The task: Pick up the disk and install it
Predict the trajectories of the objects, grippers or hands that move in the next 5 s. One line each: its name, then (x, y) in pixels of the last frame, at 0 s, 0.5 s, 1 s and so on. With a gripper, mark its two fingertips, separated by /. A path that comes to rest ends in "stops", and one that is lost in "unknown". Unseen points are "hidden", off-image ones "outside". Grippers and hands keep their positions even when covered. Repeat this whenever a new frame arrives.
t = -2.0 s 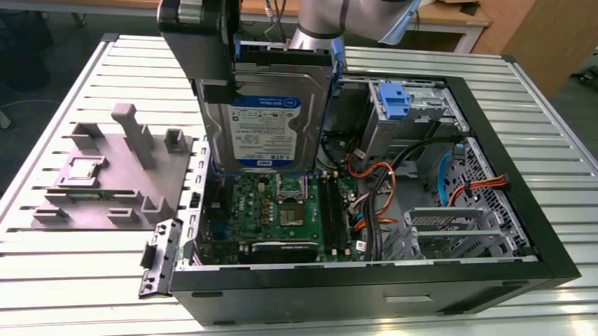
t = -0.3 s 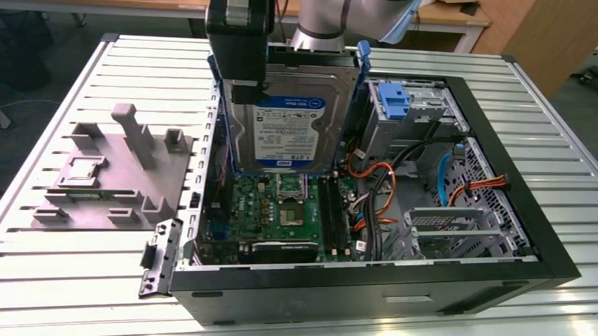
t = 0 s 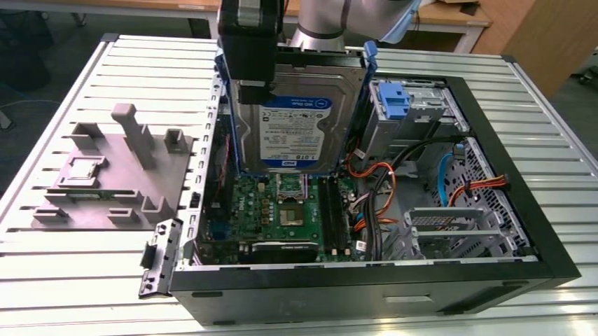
hard disk in blue caddy: (293, 113) (300, 114) (307, 114) (314, 114) (314, 114) (315, 114) (315, 115) (318, 115) (325, 115) (332, 115) (339, 116)
gripper: (255, 76)/(253, 98) (263, 76)/(261, 99) (270, 77)/(269, 99) (277, 77)/(277, 99) (285, 77)/(285, 99) (284, 77)/(284, 99) (280, 77)/(280, 100) (279, 77)/(279, 100) (279, 77)/(279, 100) (289, 78)/(289, 100) (300, 79)/(301, 101)

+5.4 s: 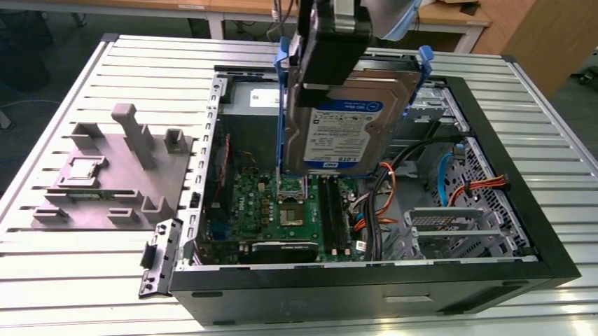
hard disk in blue caddy: (344, 116) (355, 116) (360, 118) (362, 119) (369, 122) (377, 125) (385, 128) (396, 129) (404, 131) (406, 137) (417, 141)
gripper: (308, 79)/(309, 101) (318, 80)/(320, 102) (325, 81)/(328, 103) (326, 82)/(328, 104) (326, 89)/(329, 111) (333, 92)/(336, 115) (349, 93)/(353, 116) (364, 95)/(369, 118) (372, 96)/(377, 119) (374, 101)/(379, 125) (382, 107)/(388, 130)

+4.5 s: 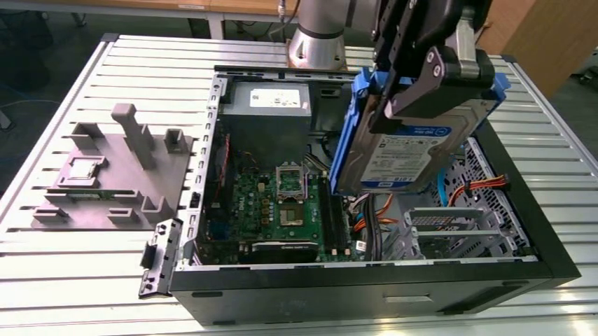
hard disk in blue caddy: (406, 137) (417, 141) (427, 143) (436, 145) (443, 146) (448, 147) (450, 148) (451, 148) (456, 149) (464, 150) (471, 152)
gripper: (374, 101)/(379, 125) (382, 107)/(388, 130) (396, 109)/(403, 132) (405, 111)/(412, 134) (413, 113)/(421, 136) (420, 115)/(428, 138) (423, 116)/(431, 139) (423, 116)/(431, 139) (427, 116)/(435, 139) (437, 117)/(446, 140) (444, 119)/(453, 142)

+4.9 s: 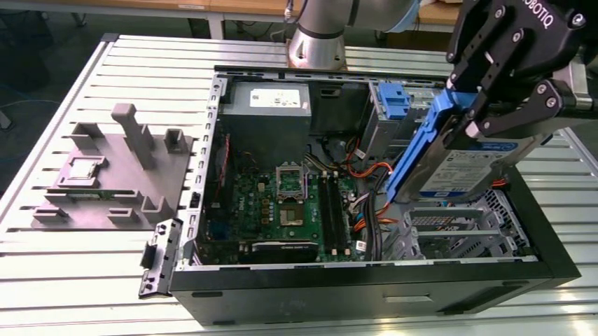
hard disk in blue caddy: (470, 151) (473, 157) (478, 162) (488, 164) (493, 167) (497, 170) (501, 174) (501, 176) (500, 178) (498, 180) (496, 182)
gripper: (443, 118)/(452, 141) (446, 123)/(456, 146) (451, 129)/(460, 153) (461, 132)/(472, 156) (471, 135)/(482, 158) (474, 139)/(485, 163) (479, 143)/(490, 167) (480, 146)/(491, 169) (478, 148)/(489, 172) (476, 151)/(487, 175) (475, 154)/(485, 177)

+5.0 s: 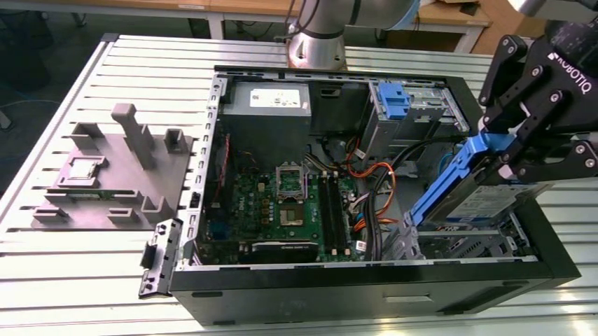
hard disk in blue caddy: (496, 182) (494, 184) (493, 185) (492, 187) (491, 188) (468, 209) (438, 237) stops
gripper: (475, 154)/(485, 177) (473, 156)/(483, 180) (471, 159)/(481, 182) (469, 162)/(479, 185) (468, 164)/(477, 187) (467, 164)/(477, 187) (467, 161)/(478, 190) (462, 163)/(476, 197) (460, 176)/(467, 195) (462, 187)/(464, 191) (462, 192)/(462, 192)

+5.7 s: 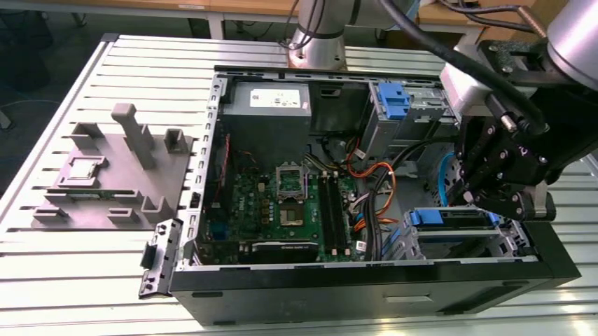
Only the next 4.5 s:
gripper: (457, 198)/(457, 199) (455, 201)/(455, 201) (455, 201)/(455, 201) (455, 201)/(455, 201) (455, 201)/(456, 201) (469, 201)/(469, 201) (480, 202)/(480, 202) (479, 202)/(479, 202) (482, 199)/(482, 199) (487, 191)/(487, 192)

